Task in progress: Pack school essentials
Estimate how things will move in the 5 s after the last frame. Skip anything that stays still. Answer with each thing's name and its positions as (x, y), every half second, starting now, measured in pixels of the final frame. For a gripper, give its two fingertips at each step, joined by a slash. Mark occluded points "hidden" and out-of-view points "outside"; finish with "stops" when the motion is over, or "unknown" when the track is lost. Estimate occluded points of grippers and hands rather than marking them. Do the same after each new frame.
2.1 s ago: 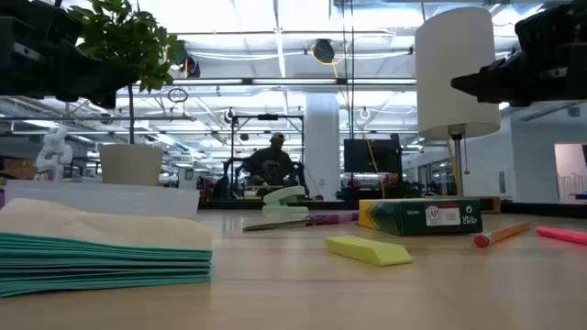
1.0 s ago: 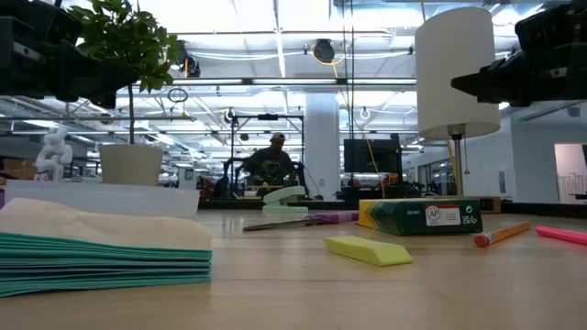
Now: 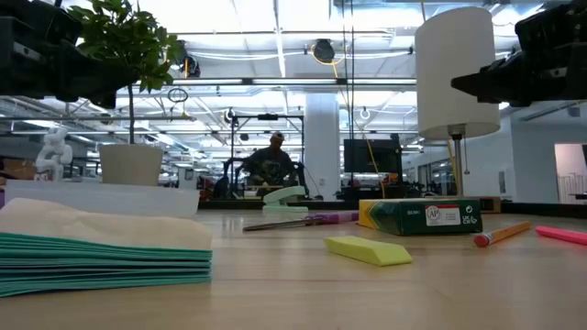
robot's left gripper: (136, 75)/(134, 73) (136, 75)/(134, 73) (136, 75)/(134, 73) (136, 75)/(134, 73) (136, 75)/(134, 73) (136, 75)/(134, 73) (136, 75)/(134, 73) (137, 74)/(134, 72) (137, 74)/(134, 72) (137, 67)/(134, 65) (162, 25)/(159, 22)
robot's right gripper: (454, 90)/(454, 90) (454, 90)/(454, 90) (454, 90)/(454, 90) (454, 90)/(454, 90) (454, 90)/(454, 90) (453, 83)/(453, 83) (458, 56)/(458, 56) (449, 16)/(449, 16) (447, 4)/(447, 4) (444, 15)/(444, 15) (442, 23)/(442, 23)

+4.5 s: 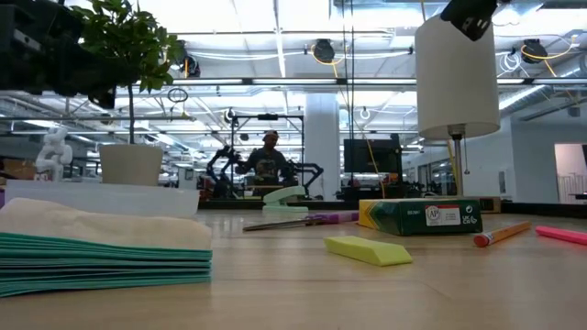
orange pencil: (506, 233) (506, 233) (506, 233) (506, 233) (506, 233) (506, 233) (507, 234) (489, 232) (477, 222) (480, 200) (461, 123)
green and yellow crayon box: (420, 216) (420, 216) (420, 216) (420, 216) (420, 216) (420, 216) (420, 216) (412, 216) (406, 215) stops
robot's left gripper: (137, 67)/(134, 65) (162, 25)/(159, 22) outside outside outside stops
robot's right gripper: (444, 15)/(444, 15) (442, 23)/(442, 23) (451, 28)/(451, 28) (485, 91)/(485, 91) (535, 177)/(520, 181) (539, 200)/(514, 200) (537, 228)/(516, 223) (539, 231)/(535, 230) (538, 224)/(534, 223) (536, 202)/(532, 202) (513, 140)/(510, 141)

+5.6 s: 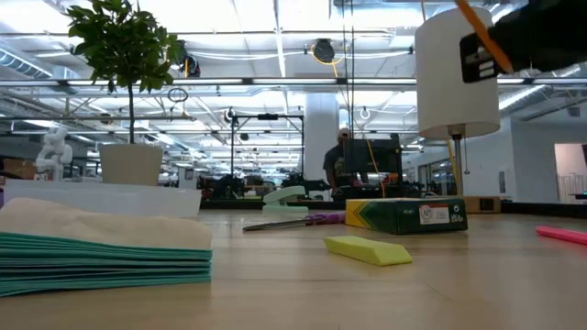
orange pencil: (470, 15) (476, 4) (469, 3) (464, 3) hidden hidden hidden hidden hidden (166, 138) hidden
robot's left gripper: outside outside outside outside outside outside outside outside (226, 62)/(227, 61) (185, 136)/(186, 136) (179, 152)/(183, 151)
robot's right gripper: (485, 27)/(481, 29) outside outside outside outside outside outside outside/(423, 18) (442, 2)/(425, 25) stops

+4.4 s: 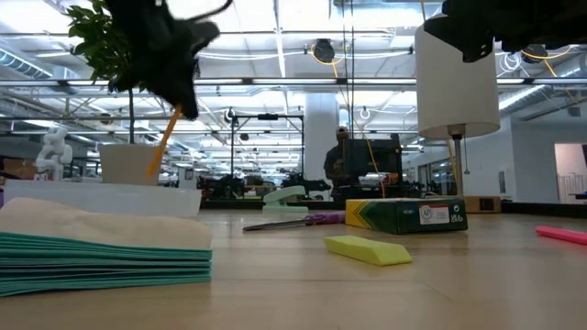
pink pencil: (569, 236) (569, 236) (569, 236) (569, 236) (569, 236) (569, 236) (569, 236) (569, 236) (569, 236) (568, 237) (584, 269)
robot's left gripper: (195, 122)/(197, 121) (178, 152)/(183, 151) (181, 157)/(185, 155) (175, 164)/(183, 163) (155, 166)/(160, 165) (173, 172)/(186, 170) (219, 89)/(228, 81) (223, 84)/(231, 75) (236, 78)/(243, 70) stops
robot's right gripper: (441, 7)/(424, 24) (440, 6)/(424, 26) (441, 11)/(424, 31) (441, 13)/(424, 32) (441, 16)/(425, 35) (442, 21)/(425, 41) (490, 26)/(455, 57) (585, 117)/(515, 125) outside/(558, 190) outside/(572, 235) outside

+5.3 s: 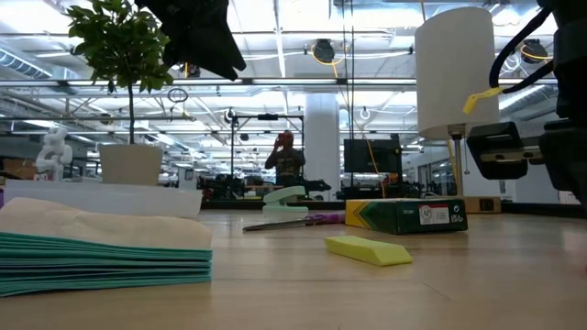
pink pencil: hidden hidden (547, 135) (483, 126) (437, 131) (423, 137) (423, 138) (421, 138) (397, 148) (324, 121) (224, 78)
robot's left gripper: (239, 78)/(247, 69) (243, 73)/(250, 64) (254, 43)/(259, 25) (283, 28)/outside (297, 43)/(302, 7) (358, 86)/(373, 72) (362, 136)/(377, 131) (366, 140)/(371, 139) (365, 141)/(366, 141) (287, 125)/(288, 125) (184, 65)/(185, 65)
robot's right gripper: outside outside (549, 131)/(543, 132) (488, 109)/(485, 110) (437, 131)/(435, 133) (426, 135)/(424, 136) (423, 137)/(421, 139) (422, 137)/(420, 138) (411, 129)/(408, 133) (419, 64)/(403, 95) (448, 37)/(427, 73)

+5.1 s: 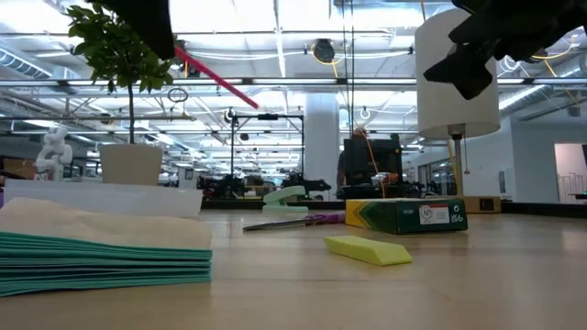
pink pencil: (205, 70) (149, 98) (110, 128) (134, 161) hidden hidden hidden hidden hidden hidden hidden
robot's left gripper: (169, 62)/(170, 62) (90, 73)/(92, 73) (67, 123)/(70, 123) (105, 152)/(109, 153) (121, 156)/(124, 157) (140, 160)/(143, 161) (152, 160)/(167, 163) (206, 128)/(215, 127) (234, 90)/(241, 84) (236, 69)/(242, 64) (236, 68)/(241, 64)
robot's right gripper: (449, 37)/(428, 73) (438, 43)/(422, 76) (438, 43)/(422, 76) (439, 43)/(422, 75) (440, 43)/(422, 75) (440, 43)/(422, 74) (435, 36)/(416, 65) (418, 33)/(406, 65) (429, 67)/(419, 96) (392, 118)/(393, 134) (337, 132)/(342, 137)

